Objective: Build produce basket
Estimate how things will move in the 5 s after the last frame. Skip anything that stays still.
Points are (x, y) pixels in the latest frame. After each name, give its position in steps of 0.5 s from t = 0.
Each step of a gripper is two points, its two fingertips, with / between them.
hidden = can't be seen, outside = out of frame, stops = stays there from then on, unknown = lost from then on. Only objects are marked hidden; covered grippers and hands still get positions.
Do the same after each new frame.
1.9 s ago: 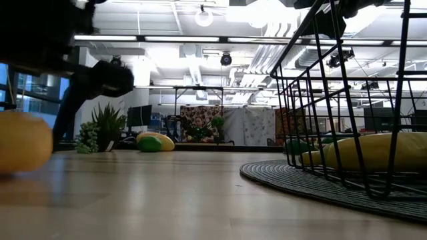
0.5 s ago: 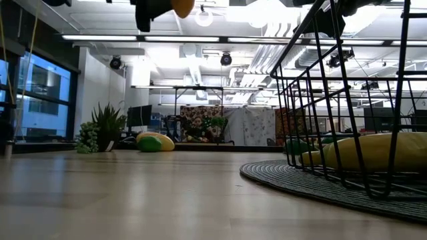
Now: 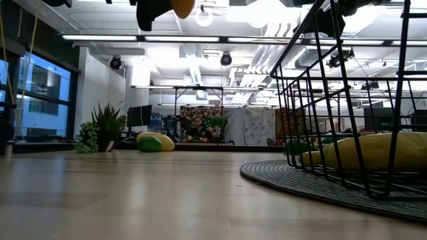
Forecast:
orange mango: (182, 1) (211, 3) (261, 6) (261, 4) (260, 4) (260, 4) (261, 4) (278, 4) (298, 5) (304, 7) (304, 7)
robot's left gripper: outside (217, 6)/outside (261, 10)/outside (261, 7)/outside (260, 9)/outside (260, 9)/outside (259, 10)/outside (239, 25)/outside (192, 17)/outside (176, 20)/outside (178, 20)/outside
robot's right gripper: (294, 4)/(294, 30) outside/(274, 12) outside outside outside outside outside outside outside/(291, 4) stops

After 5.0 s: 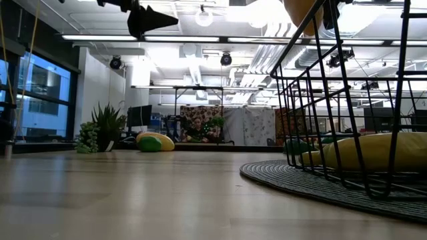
orange mango: (304, 7) (384, 0) (390, 21) (390, 93) (385, 116) (380, 139) (384, 144) (387, 147) stops
robot's left gripper: (178, 20)/outside (178, 21)/outside (178, 22)/outside (178, 22)/outside (178, 23)/outside (178, 23)/outside (178, 23)/outside (177, 24)/outside (179, 19)/outside (180, 11)/outside (180, 11)/outside
robot's right gripper: outside/(290, 6) outside (378, 2)/(370, 50) (358, 91)/(375, 125) (354, 101)/(369, 131) (347, 94)/(363, 131) (373, 47)/(367, 92) outside/(335, 42) outside/(304, 5) outside/(303, 2) outside/(303, 1)

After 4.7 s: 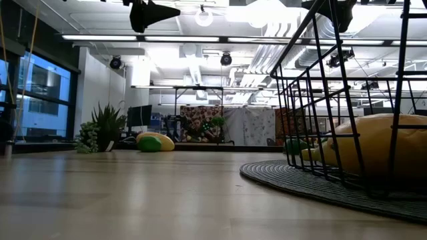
red pepper: hidden hidden hidden hidden hidden hidden hidden (131, 12) (152, 7) (187, 0) (213, 3)
robot's left gripper: (180, 11)/outside (178, 18)/outside outside outside outside outside outside (68, 67)/(61, 62) outside outside outside
robot's right gripper: outside/(303, 2) outside/(303, 2) outside/(303, 8) outside/(303, 12) outside/(301, 14) outside/(301, 15) outside/(301, 15) outside/(301, 18) outside/(296, 22) outside/(283, 19) outside/(282, 14)

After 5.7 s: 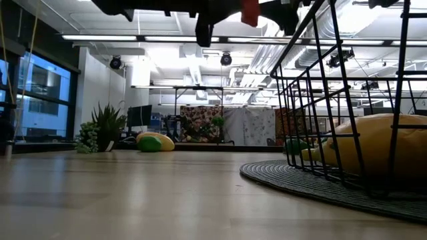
red pepper: (250, 7) (251, 6) (251, 8) (251, 9) (259, 9) (275, 7) (291, 6) (320, 6) (367, 9) (393, 39) (387, 99)
robot's left gripper: (256, 5)/outside (257, 4)/outside (257, 5)/outside (256, 8)/outside (239, 14)/outside outside outside outside outside stops
robot's right gripper: outside/(247, 7) outside/(245, 4) outside outside outside outside outside outside outside (421, 56)/(412, 62) (405, 124)/(398, 125)

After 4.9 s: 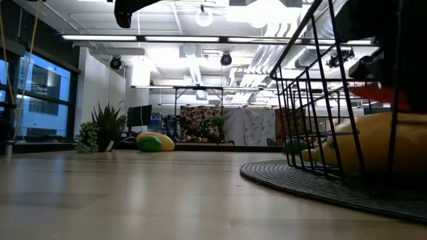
orange mango: (387, 145) (383, 131) (378, 141) (378, 146) stops
red pepper: (390, 95) (374, 111) (383, 120) hidden hidden hidden hidden hidden hidden hidden hidden
black wire basket: (366, 106) (359, 94) (359, 101) (360, 106) stops
yellow banana: (372, 151) (363, 144) (357, 147) (352, 150) stops
robot's left gripper: outside outside outside outside outside outside outside outside outside (132, 33)/(128, 1) outside
robot's right gripper: (411, 114)/(403, 116) (393, 127)/(386, 128) (407, 124)/(385, 128) (414, 89)/(387, 102) (327, 0)/(322, 22) (290, 21)/(288, 37) (285, 8)/(283, 21) (285, 8)/(283, 22) (286, 6)/(283, 21) (287, 11)/(284, 25) (287, 12)/(284, 26)

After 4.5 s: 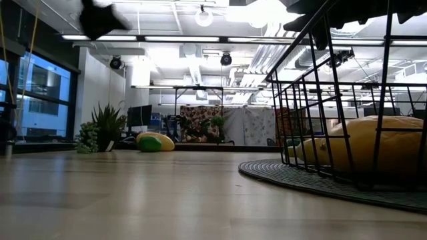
dark grape bunch: hidden hidden hidden hidden hidden hidden hidden (11, 112) (124, 68) (175, 42) (197, 27)
robot's left gripper: (132, 33)/(128, 1) outside outside outside outside outside outside (32, 101)/(32, 101) (149, 26)/(149, 26) outside outside
robot's right gripper: (287, 11)/(284, 25) (287, 12)/(284, 26) (287, 14)/(285, 28) (287, 14)/(285, 28) (288, 14)/(285, 28) (288, 14)/(285, 28) (288, 14)/(285, 29) (288, 15)/(285, 29) (287, 11)/(284, 25) outside/(283, 15) outside/(283, 13)

